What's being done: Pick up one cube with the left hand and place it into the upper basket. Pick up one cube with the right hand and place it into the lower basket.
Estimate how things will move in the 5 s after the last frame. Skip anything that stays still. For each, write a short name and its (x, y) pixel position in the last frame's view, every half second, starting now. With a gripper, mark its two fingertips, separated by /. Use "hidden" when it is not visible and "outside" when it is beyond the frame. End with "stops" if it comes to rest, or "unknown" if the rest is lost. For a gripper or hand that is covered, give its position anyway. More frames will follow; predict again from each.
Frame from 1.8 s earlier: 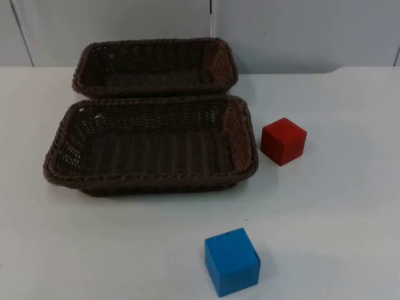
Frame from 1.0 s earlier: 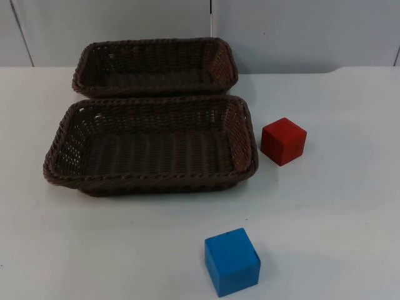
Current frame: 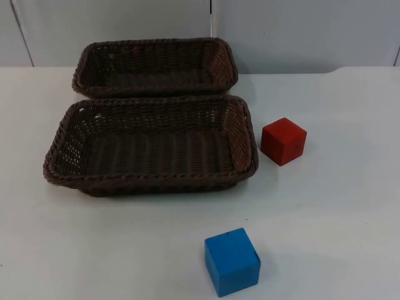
robot's left gripper: outside outside outside outside outside outside outside (187, 13)/(242, 39) (245, 38)/(296, 67) (277, 62)/(323, 90) (293, 93)/(335, 126)

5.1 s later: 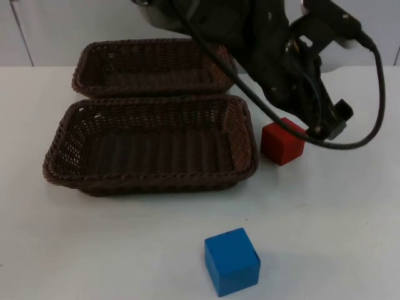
red cube: (284, 141) (284, 141) (284, 141) (284, 141) (283, 140) (295, 72) (300, 36) (302, 31) (282, 28) (189, 19) (111, 6)
robot's left gripper: (295, 96)/(334, 131) (298, 111)/(332, 148) (279, 127)/(310, 162) (278, 130)/(309, 165) (283, 133)/(300, 154) (292, 56)/(315, 77) (293, 21)/(320, 39) (295, 17)/(324, 33) (278, 14)/(306, 29) (175, 13)/(202, 19) (102, 0)/(129, 2)

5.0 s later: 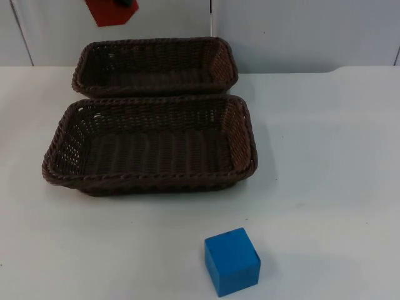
red cube: (111, 6) (116, 22) (120, 38) (123, 64) (124, 77) stops
robot's left gripper: (102, 0)/(129, 2) outside (109, 23)/(134, 24) (115, 74)/(138, 75) (113, 76)/(141, 78) outside outside outside outside outside outside

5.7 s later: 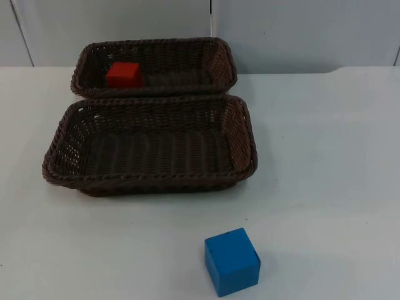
robot's right gripper: outside outside outside outside outside outside outside (384, 241)/outside (278, 256)/(343, 232) (214, 247)/(281, 216) (207, 261)/(268, 231)

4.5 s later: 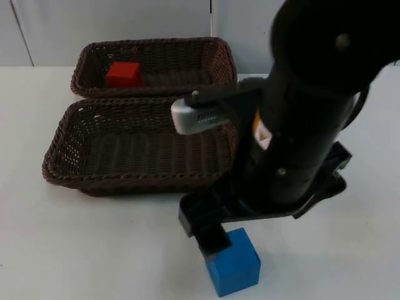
blue cube: (233, 262) (233, 262) (234, 261) (235, 246) (236, 191) (248, 159) (245, 158) (236, 154) (208, 122) (192, 131) (176, 140)
robot's right gripper: (214, 247)/(281, 216) (207, 261)/(268, 231) (207, 275)/(265, 245) (216, 265)/(248, 249) (212, 184)/(249, 172) (226, 164)/(265, 151) (226, 164)/(264, 151) (214, 156)/(251, 142) (186, 126)/(221, 112) (179, 110)/(208, 99) (155, 133)/(181, 122)

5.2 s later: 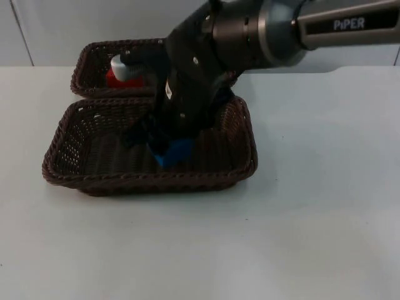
robot's right gripper: (153, 146)/(178, 135) (143, 154)/(181, 139) (135, 102)/(183, 88) (137, 20)/(196, 8) (123, 20)/(186, 1) (175, 43)/(238, 20) (257, 21)/(324, 2) (375, 4)/outside outside outside outside

